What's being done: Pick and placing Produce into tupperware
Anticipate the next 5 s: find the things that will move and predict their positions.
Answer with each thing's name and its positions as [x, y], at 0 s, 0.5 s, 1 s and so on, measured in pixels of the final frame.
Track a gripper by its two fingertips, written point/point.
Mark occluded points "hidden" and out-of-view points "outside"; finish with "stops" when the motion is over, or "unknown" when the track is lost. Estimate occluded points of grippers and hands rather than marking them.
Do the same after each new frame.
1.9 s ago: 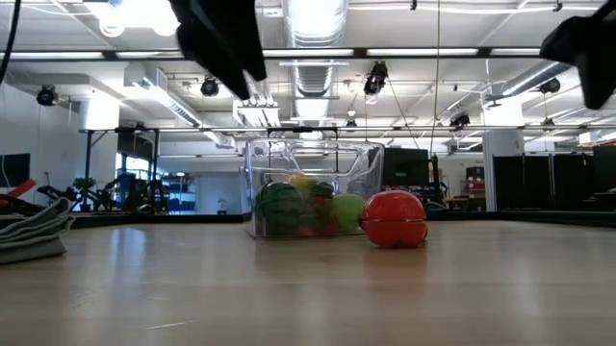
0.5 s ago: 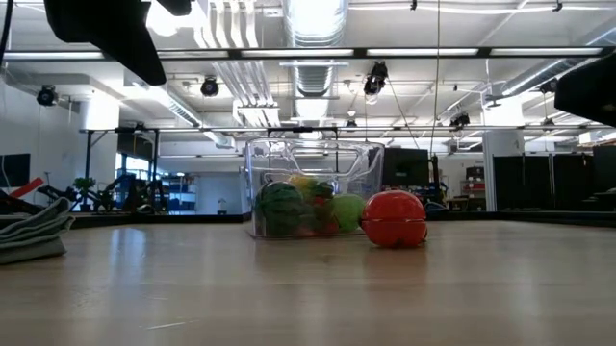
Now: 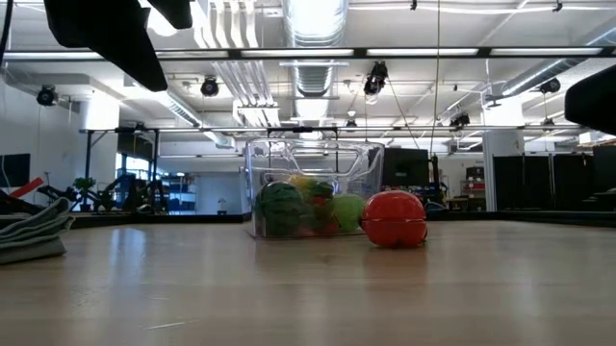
small pink-red fruit: hidden hidden hidden hidden [337, 82] [326, 150] [319, 196] stops
robot's left gripper: [164, 87]/[186, 29] [164, 87]/[187, 30] [164, 87]/[187, 29] [165, 87]/[187, 30] [165, 88]/[185, 32] [164, 111]/[181, 79] [177, 107]/[191, 81] [188, 95]/[205, 62] [213, 48]/[221, 6] [254, 65]/[256, 9] [203, 45]/outside
robot's right gripper: outside outside outside outside [414, 83]/[409, 93] [315, 121]/[324, 134] [424, 144]/[416, 154] [443, 165]/[436, 172] [439, 93]/[432, 108] [483, 87]/[468, 99] [466, 199]/[451, 194]

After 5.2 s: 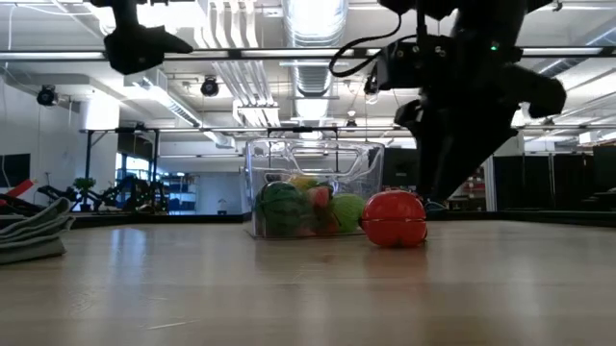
red toy tomato: [394, 219] [394, 219] [386, 219] [380, 219] [374, 220] [369, 220] stops
small pink-red fruit: [319, 196] [319, 196] [320, 196] [318, 196] [316, 196] [313, 196] [311, 196] [308, 196] stops
robot's left gripper: [192, 47]/outside [190, 58]/outside [190, 59]/outside [189, 60]/outside [189, 61]/outside [188, 61]/outside [187, 61]/outside [187, 62]/outside [187, 62]/outside [205, 92]/[204, 26] [291, 62]/[274, 21]
robot's right gripper: [442, 198]/[426, 194] [443, 227]/[420, 219] [417, 210]/[396, 205] [391, 198]/[378, 196] [407, 227]/[401, 224] [402, 239]/[397, 234] [400, 237]/[397, 235] [373, 166]/[371, 167] [290, 102]/[298, 109] [314, 65]/[328, 77] [424, 23]/[433, 31]

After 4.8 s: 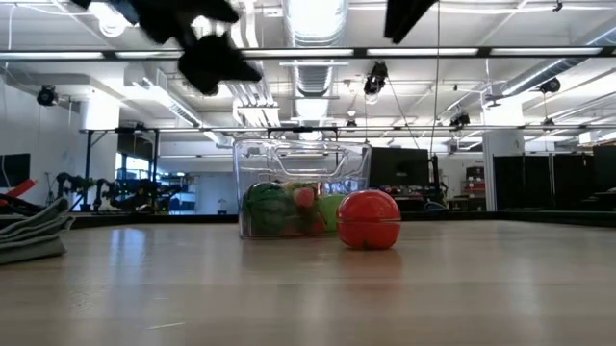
small pink-red fruit: [303, 197] [303, 197] [303, 197] [303, 197] [303, 197] [300, 197] [287, 197] [292, 197] stops
clear plastic container: [302, 188] [302, 188] [302, 188] [302, 188] [302, 188] [299, 188] [289, 188] [294, 188] stops
robot's left gripper: [256, 83]/[237, 31] [339, 65]/[323, 37] [366, 156]/[360, 158] [361, 169]/[364, 173] [376, 177]/[379, 181] [383, 196]/[386, 200] [360, 208]/[353, 216] [369, 192]/[361, 200] [376, 143]/[364, 150] [375, 186]/[359, 201] [370, 204]/[353, 222]
robot's right gripper: [387, 41]/[393, 45] outside/[489, 8] outside outside stops

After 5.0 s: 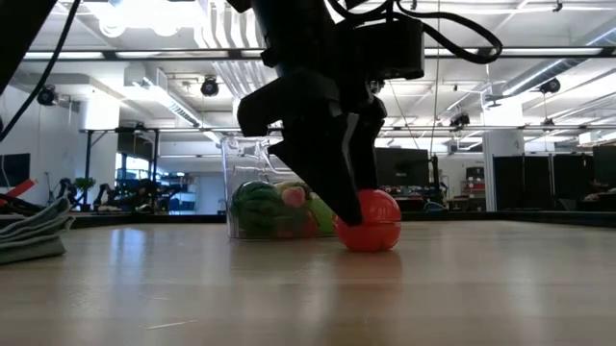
red toy tomato: [367, 220] [367, 220] [367, 220] [389, 156] [412, 91] [398, 75] [329, 131] [260, 186] [255, 188] stops
robot's left gripper: [370, 204]/[353, 222] [376, 207]/[360, 226] [370, 218]/[353, 239] [368, 220]/[350, 241] [385, 190]/[375, 205] [350, 49]/[358, 56] [278, 122]/[293, 123] [276, 132]/[294, 134] [276, 34]/[297, 8] outside outside
robot's right gripper: outside outside/[510, 1] outside/[511, 4] outside/[511, 4] outside/[512, 4] outside/[512, 4] outside/[514, 5] outside/[518, 6] outside outside outside

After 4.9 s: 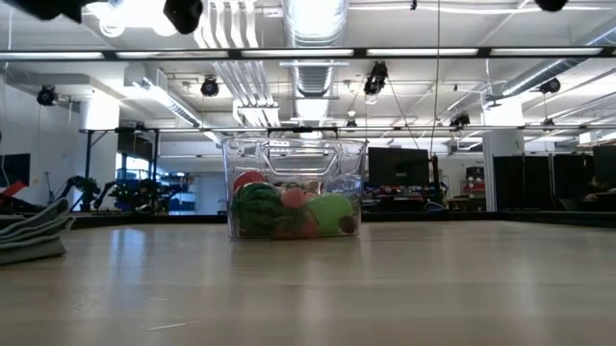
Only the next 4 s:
robot's left gripper: outside [192, 12]/outside [158, 57]/[127, 9] [149, 128]/[125, 87] [150, 148]/[129, 110] [149, 157]/[129, 120] stops
robot's right gripper: outside outside outside/[525, 12] outside/[524, 18] stops

